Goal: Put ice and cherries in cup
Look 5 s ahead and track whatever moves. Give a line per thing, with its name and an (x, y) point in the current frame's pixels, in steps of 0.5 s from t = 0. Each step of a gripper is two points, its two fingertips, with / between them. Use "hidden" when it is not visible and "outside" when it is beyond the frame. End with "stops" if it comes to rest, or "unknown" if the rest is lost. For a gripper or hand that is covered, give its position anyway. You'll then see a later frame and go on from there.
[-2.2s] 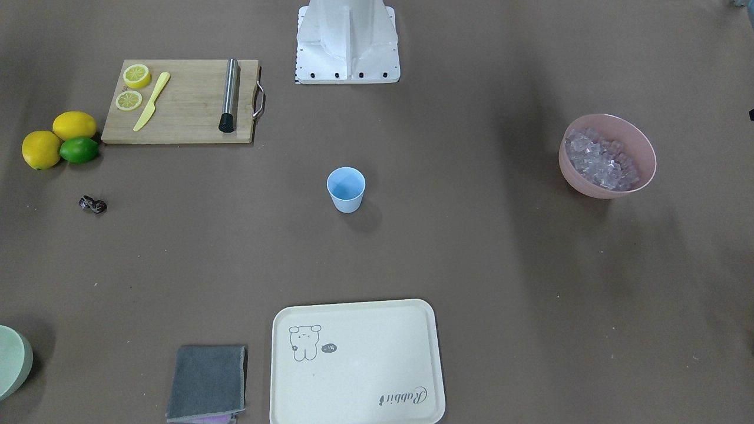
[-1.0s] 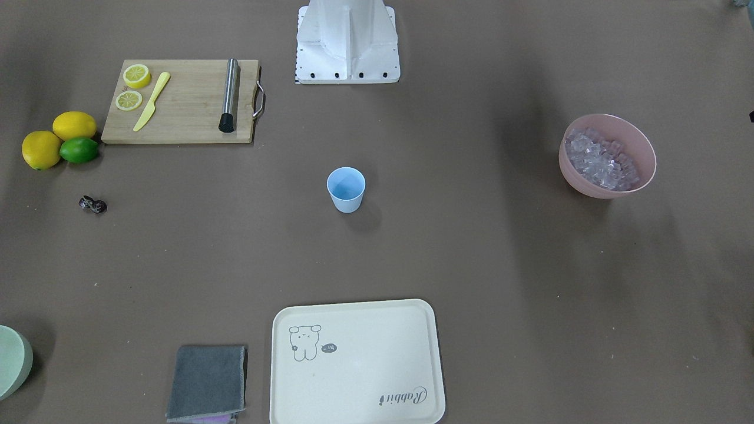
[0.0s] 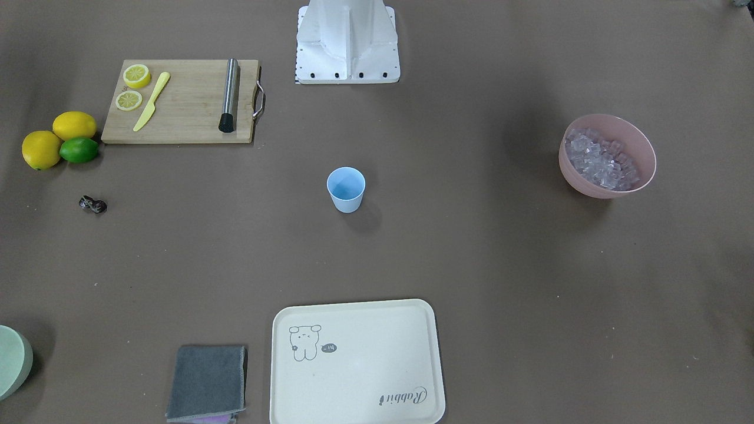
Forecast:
robot's left gripper: outside outside outside (704, 161)/(662, 145) (631, 159)/(594, 146) (611, 157)/(575, 148) (609, 156)/(573, 146) (600, 155)/(567, 145) (590, 154)/(571, 148) (589, 152)/(572, 146) (596, 151)/(579, 145)

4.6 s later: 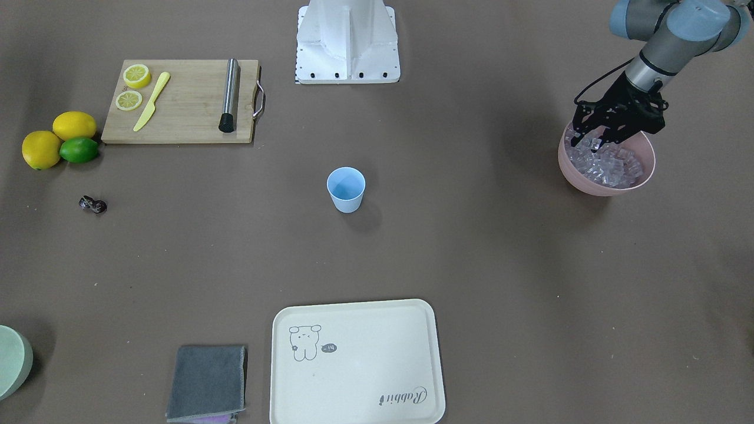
clear ice cube: (586, 145) (586, 151) (586, 157) (529, 173) (431, 180) (386, 175) (352, 172) (352, 175) (350, 178) (347, 182) (344, 185)
robot's left gripper: (590, 151)/(572, 146) (601, 151)/(583, 144) (598, 164)/(580, 155) (533, 184)/(516, 174) (433, 190)/(415, 181) (374, 188)/(354, 179) (355, 181)/(335, 173) (357, 187)/(338, 180) (346, 177)/(327, 169) (350, 179)/(331, 171) (357, 179)/(329, 168)

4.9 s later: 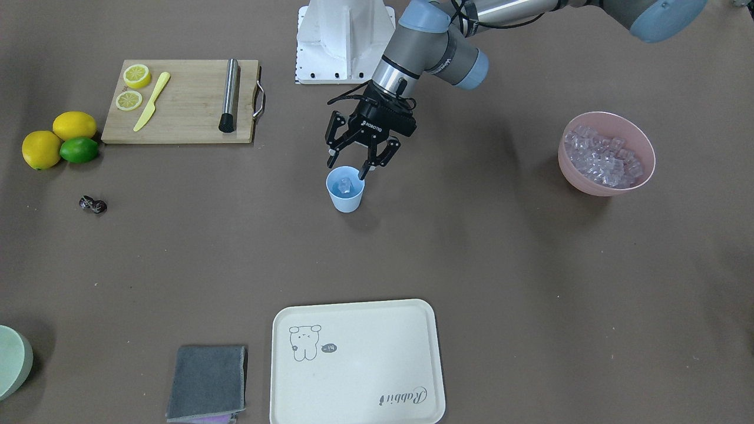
robot's left gripper: (354, 179)/(331, 171) (372, 176)/(333, 161) (442, 161)/(401, 149) (559, 154)/(515, 140) (632, 152)/(591, 135) (640, 154)/(604, 132) (633, 150)/(609, 133) (626, 148)/(609, 136) (627, 151)/(610, 139) (625, 152)/(609, 141) (621, 151)/(612, 145)

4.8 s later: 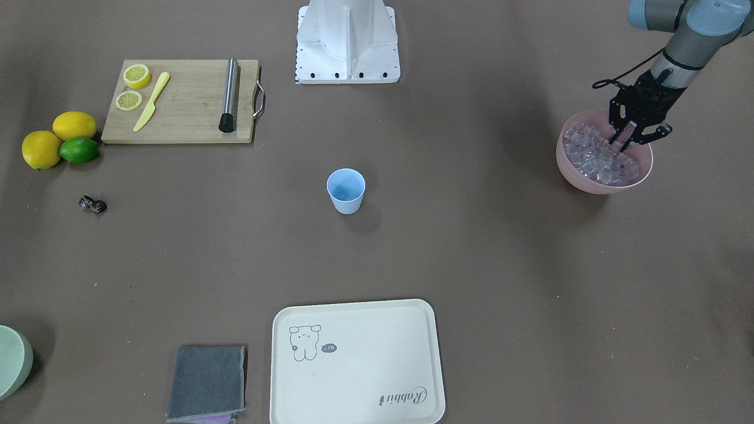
clear ice cube: (616, 146) (613, 156) (609, 165) (570, 172) (479, 175) (387, 178) (344, 182) (343, 187) (343, 192) stops
robot's left gripper: (622, 151)/(611, 144) (619, 150)/(610, 144) (623, 156)/(614, 149) (574, 189)/(563, 182) (434, 194)/(424, 188) (359, 185)/(348, 180) (342, 183)/(331, 179) (356, 185)/(330, 174) (420, 169)/(381, 152) (546, 175)/(500, 158) (714, 163)/(664, 142)

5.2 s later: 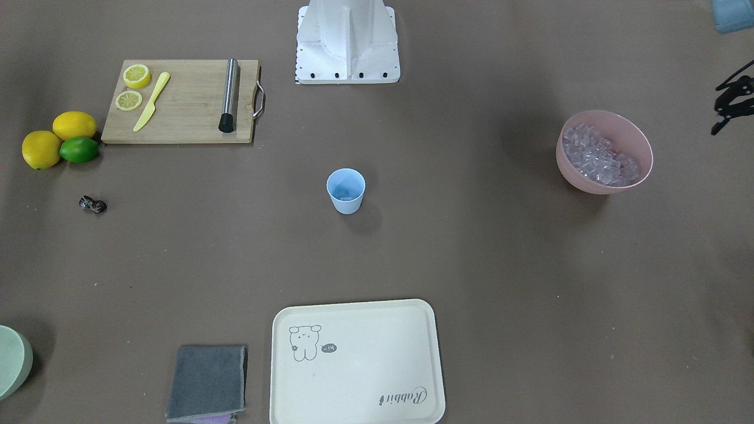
pair of dark cherries: (93, 205) (93, 205) (93, 205) (93, 205) (93, 205) (94, 205) (98, 205) (101, 205) (138, 204) (207, 202) (272, 197)
robot's left gripper: outside/(713, 134) outside/(744, 118) stops
robot's right gripper: outside outside (54, 186)/outside (94, 194)/(44, 200) (98, 196)/(54, 206) (99, 195)/(67, 203) (96, 198)/(73, 203) (93, 199)/(85, 201) (111, 204)/(110, 204) (187, 212)/(186, 211) (271, 185)/(270, 185)

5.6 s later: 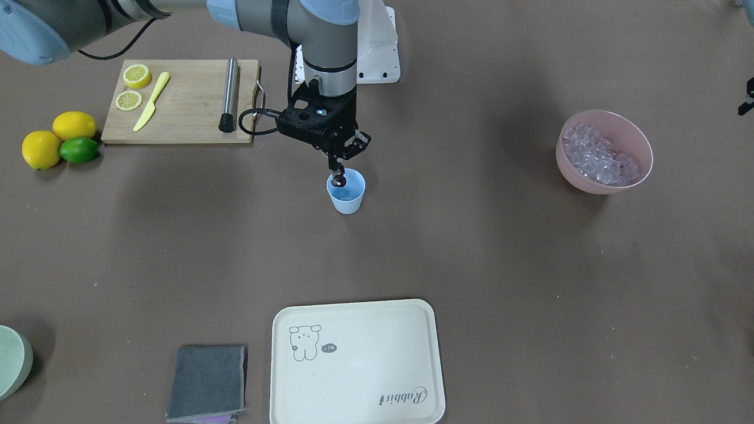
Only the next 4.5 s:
robot's left gripper: outside/(742, 113) outside/(742, 113) outside/(746, 115) outside outside stops
robot's right gripper: (334, 168)/(333, 168) (352, 173)/(327, 165) (320, 175)/(275, 164) (199, 200)/(146, 195) outside outside outside outside outside outside

